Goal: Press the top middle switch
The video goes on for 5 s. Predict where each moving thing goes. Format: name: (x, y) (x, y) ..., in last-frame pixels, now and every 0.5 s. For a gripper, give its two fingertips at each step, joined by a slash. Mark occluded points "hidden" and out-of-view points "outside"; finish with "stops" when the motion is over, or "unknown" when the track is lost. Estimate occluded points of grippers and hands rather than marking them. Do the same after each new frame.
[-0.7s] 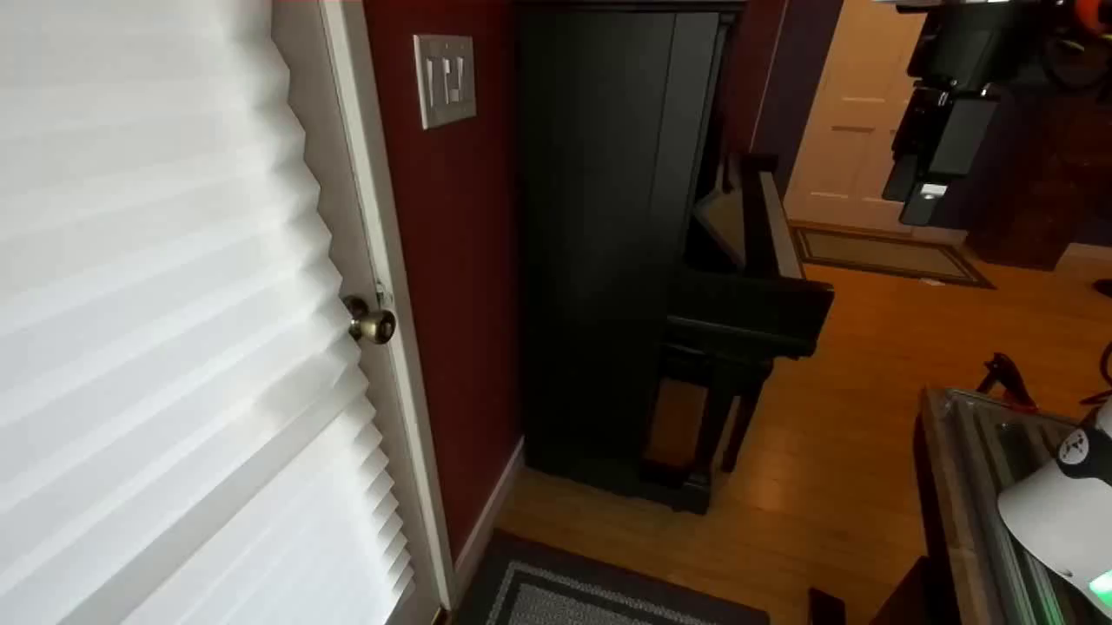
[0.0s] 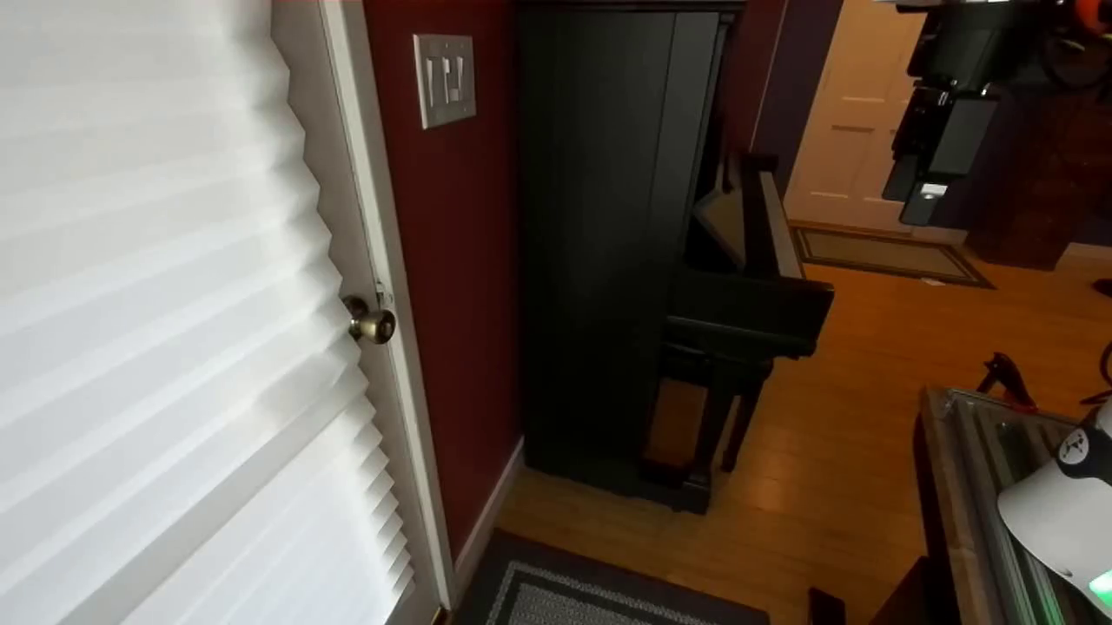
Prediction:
gripper: (891, 200)/(908, 223) (891, 200)/(908, 223) (891, 200)/(908, 223) (844, 183)/(851, 205) (714, 125)/(702, 150) (639, 62)/(615, 92) (569, 42)/(544, 80) (551, 42)/(525, 80) (528, 38)/(511, 80) (495, 47)/(488, 77) (459, 60)/(458, 65)

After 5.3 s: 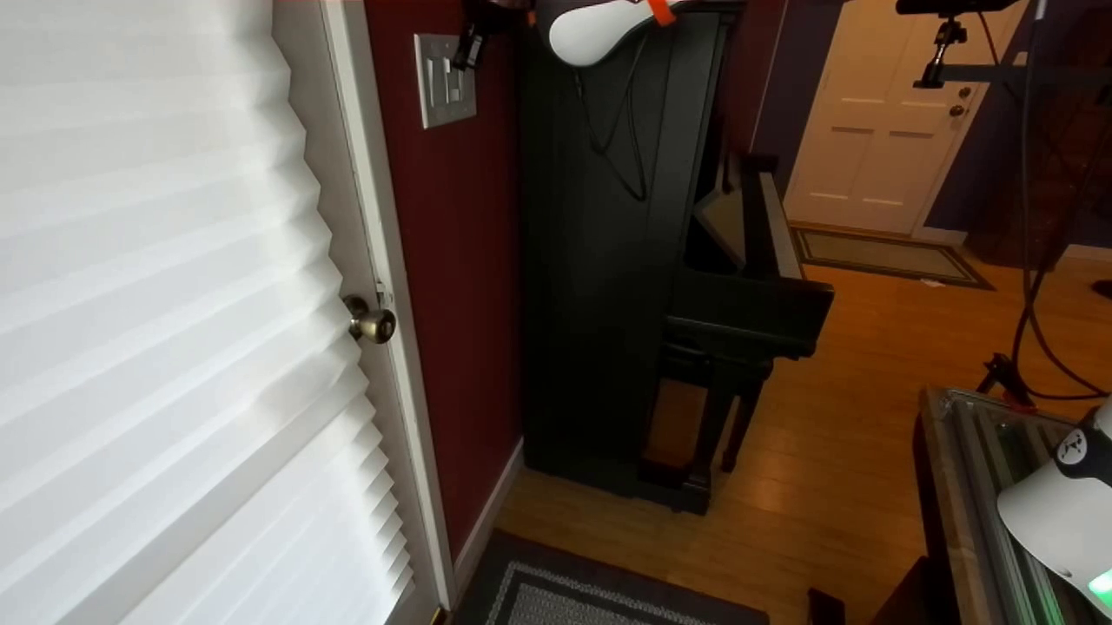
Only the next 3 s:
gripper: (455, 64)/(455, 64) (453, 64)/(453, 65) (453, 66)/(453, 67) (453, 68)/(453, 68) (450, 68)/(450, 69) (488, 74)/(487, 78) (570, 45)/(559, 59)

